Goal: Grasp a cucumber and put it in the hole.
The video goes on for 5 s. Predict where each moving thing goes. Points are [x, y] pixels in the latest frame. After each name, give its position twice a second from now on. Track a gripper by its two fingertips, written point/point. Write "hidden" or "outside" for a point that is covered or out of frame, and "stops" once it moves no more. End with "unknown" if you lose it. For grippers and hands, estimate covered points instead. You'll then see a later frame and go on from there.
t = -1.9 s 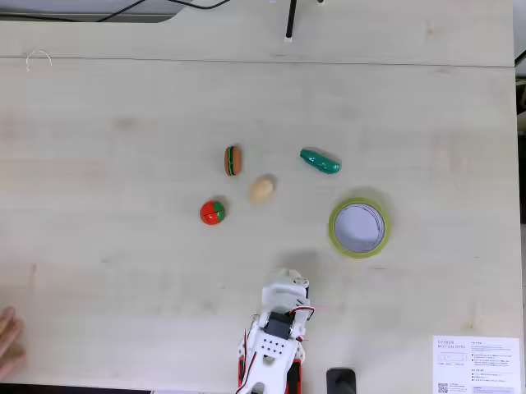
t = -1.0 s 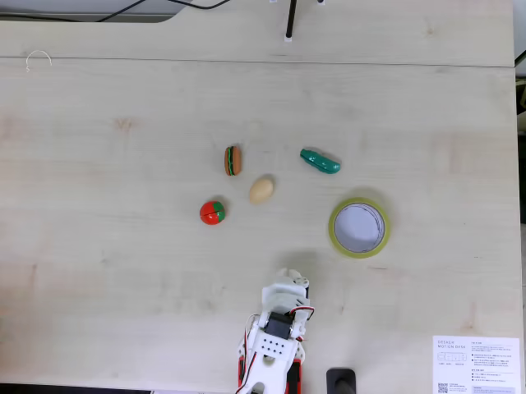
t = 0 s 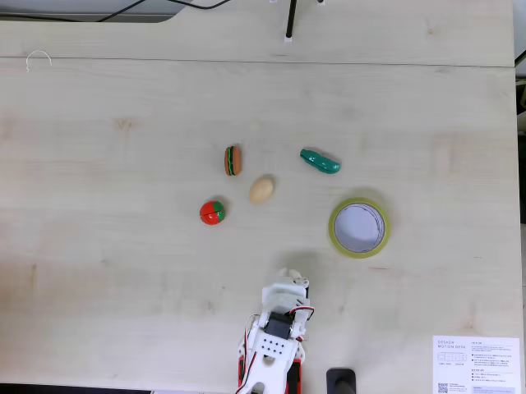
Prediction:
gripper: [291, 275]/[291, 275] [307, 228]/[307, 228] [319, 204]/[319, 204] [324, 187]/[324, 187] [317, 184]/[317, 184] [301, 184]/[301, 184] [302, 180]/[304, 176] [311, 180]/[324, 156] [310, 185]/[325, 157] [310, 185]/[322, 162] [311, 181]/[320, 165]

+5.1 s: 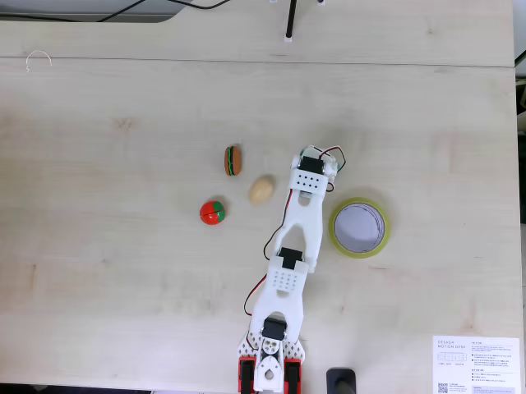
green toy cucumber: [321, 161] hidden hidden [326, 143] [345, 144] [360, 162] [371, 169] hidden hidden hidden hidden
gripper: [310, 181]/[318, 167] [310, 181]/[314, 175] [312, 173]/[315, 168] [322, 151]/[326, 147] [333, 158]/[338, 156] [366, 159]/[372, 159] [367, 166]/[374, 166] [371, 206]/[377, 207] [361, 223]/[367, 225] [361, 221]/[405, 231] [359, 220]/[405, 230]

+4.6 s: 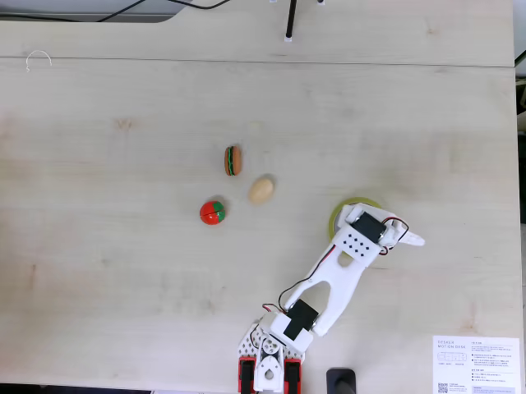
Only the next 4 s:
gripper: [360, 220]/[406, 231] [359, 220]/[404, 230] [341, 233]/[378, 240] [320, 259]/[344, 263] [304, 274]/[316, 275] [298, 271]/[300, 271] [294, 272]/[294, 272] stops

